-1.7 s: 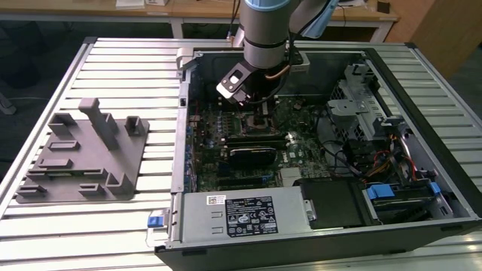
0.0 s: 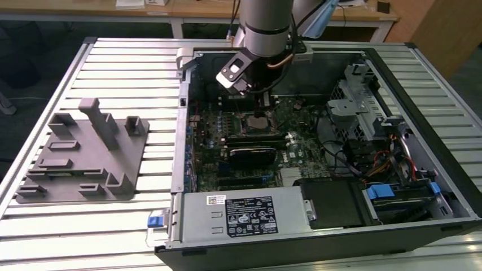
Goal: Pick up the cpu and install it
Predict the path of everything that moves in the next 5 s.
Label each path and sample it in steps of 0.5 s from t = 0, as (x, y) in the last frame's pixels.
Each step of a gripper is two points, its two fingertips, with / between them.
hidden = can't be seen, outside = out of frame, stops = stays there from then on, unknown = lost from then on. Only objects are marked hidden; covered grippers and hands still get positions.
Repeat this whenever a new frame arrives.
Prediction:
gripper: (259, 116)/(259, 116) (259, 112)/(259, 112) (260, 108)/(260, 108) (261, 104)/(261, 104) (261, 102)/(261, 102) (261, 102)/(261, 101) (261, 102)/(261, 101) (261, 102)/(261, 101) (265, 102)/(265, 101) (270, 101)/(270, 101) (277, 101)/(277, 101)

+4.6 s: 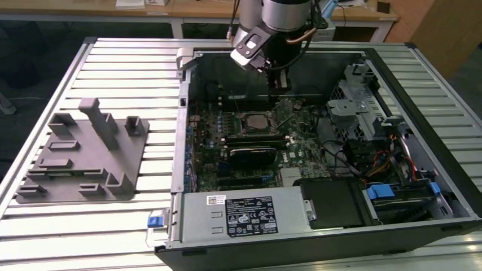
gripper: (271, 101)/(271, 101) (278, 101)/(278, 101) (283, 101)/(283, 101) (287, 101)/(287, 101) (292, 101)/(292, 101) (296, 101)/(296, 101) (299, 103)/(299, 103) (299, 105)/(299, 105) stops

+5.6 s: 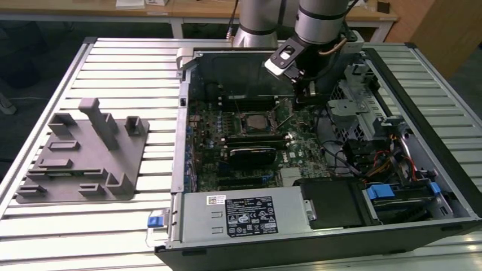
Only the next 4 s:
thin metal socket lever: (285, 122) (282, 121) (280, 121) (278, 120) stops
gripper: (296, 108)/(296, 108) (291, 108)/(291, 108) (286, 108)/(286, 108) (279, 108)/(279, 107) (276, 108)/(276, 107) (276, 108)/(276, 107) stops

